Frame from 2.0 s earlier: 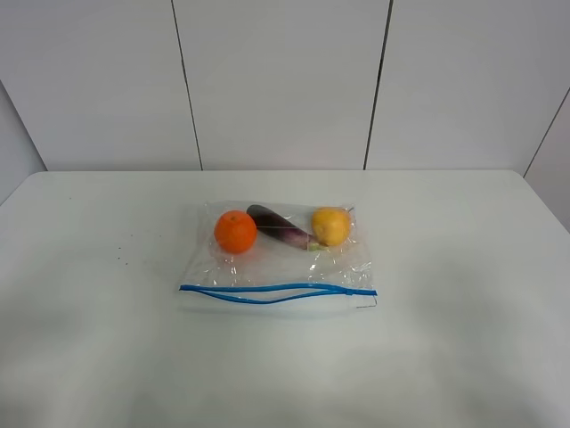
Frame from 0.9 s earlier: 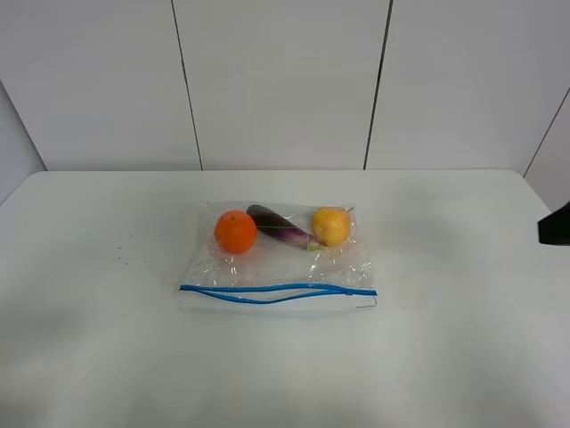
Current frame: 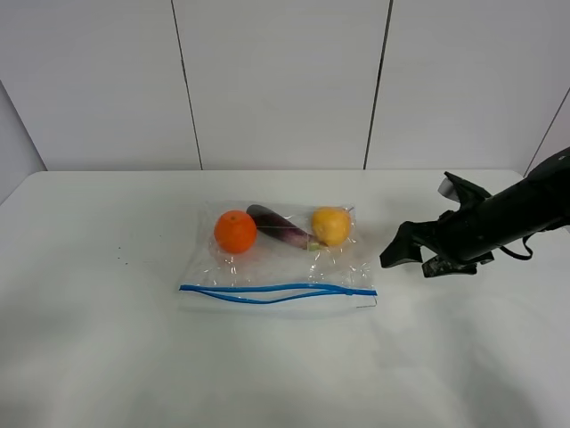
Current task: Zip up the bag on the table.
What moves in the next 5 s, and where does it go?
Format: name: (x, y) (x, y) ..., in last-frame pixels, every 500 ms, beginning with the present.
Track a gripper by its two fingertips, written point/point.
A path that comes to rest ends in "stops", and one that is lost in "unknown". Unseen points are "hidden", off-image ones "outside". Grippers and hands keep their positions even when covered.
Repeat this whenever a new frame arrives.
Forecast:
clear zip bag with blue zipper: (278, 253) (278, 253) (278, 253) (277, 252) (277, 252) (277, 252) (276, 252) (275, 250) (272, 245) (273, 233) (276, 224)
orange: (235, 232) (235, 232) (235, 232) (235, 231) (235, 231) (235, 231) (234, 229) (234, 227) (234, 225) (236, 222) (241, 213)
right gripper: (382, 267)/(425, 276) (359, 256)/(390, 273) (351, 268)/(375, 287) (355, 275)/(371, 287) (357, 276)/(372, 287) (351, 276)/(365, 289) (355, 281)/(364, 288) (354, 280)/(357, 284) (349, 266)/(352, 272) (350, 242)/(352, 247) (352, 220)/(353, 226)

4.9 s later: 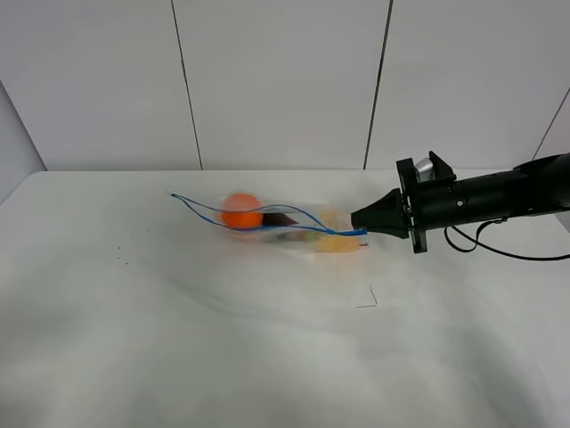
left gripper: outside outside outside outside outside (339, 245)/(301, 193) (341, 247)/(307, 198) (342, 248)/(312, 203) (341, 249)/(316, 208) (335, 248)/(316, 211) (332, 243)/(319, 216)

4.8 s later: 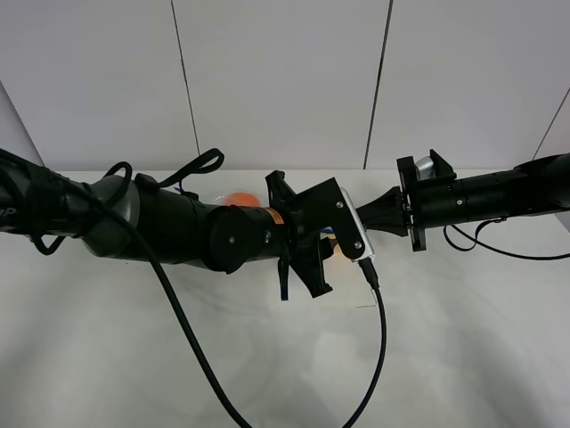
left gripper: (331, 247)/(315, 212) (333, 239)/(323, 219) (334, 233)/(329, 225) (333, 231)/(330, 226) (332, 230)/(329, 225) (329, 226)/(327, 222) (323, 216)/(320, 212) (297, 208)/(295, 204) (264, 196)/(261, 191) (223, 178)/(220, 174) (194, 172)/(192, 167)
right gripper: (352, 218)/(353, 224) (352, 218)/(353, 223) (352, 218)/(353, 223) (352, 217)/(353, 223) (352, 216)/(353, 221) (351, 213)/(352, 219) (349, 208)/(350, 213) stops

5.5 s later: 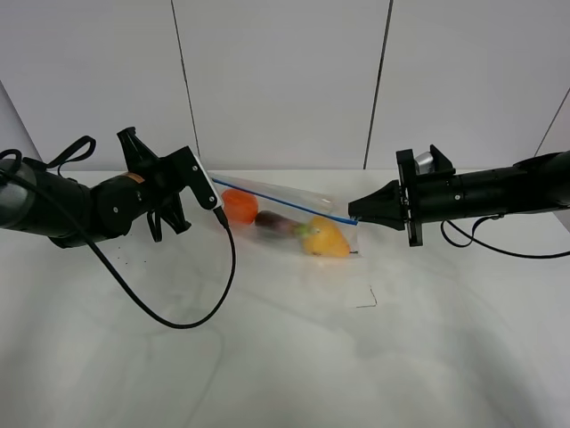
left gripper: (184, 173)/(182, 169) (172, 192)/(151, 168) (132, 207)/(134, 189) (92, 222)/(117, 210) (52, 236)/(100, 230) (29, 262)/(84, 254) (0, 364)/(28, 358) outside outside outside outside

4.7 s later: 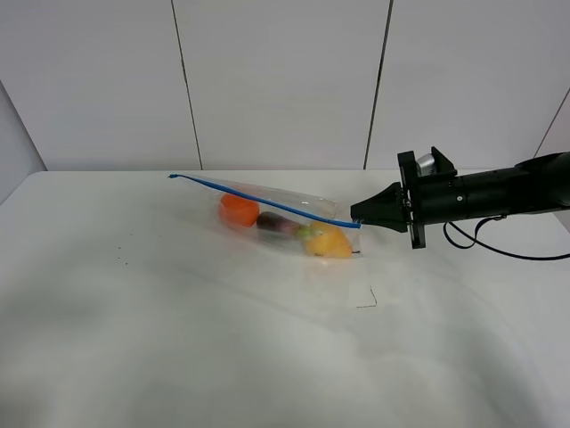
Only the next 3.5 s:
clear zip bag with blue zipper: (277, 217) (277, 220) (266, 260) (262, 276) stops
orange: (239, 209) (237, 211) (228, 230) (224, 238) stops
purple eggplant: (281, 225) (281, 226) (275, 247) (273, 255) stops
yellow pear: (327, 240) (327, 240) (323, 255) (322, 261) stops
right gripper: (351, 212)/(352, 218) (352, 212)/(357, 223) (396, 216)/(433, 229) (440, 245)/(492, 256) (485, 289)/(540, 298) (514, 317)/(568, 325) outside outside

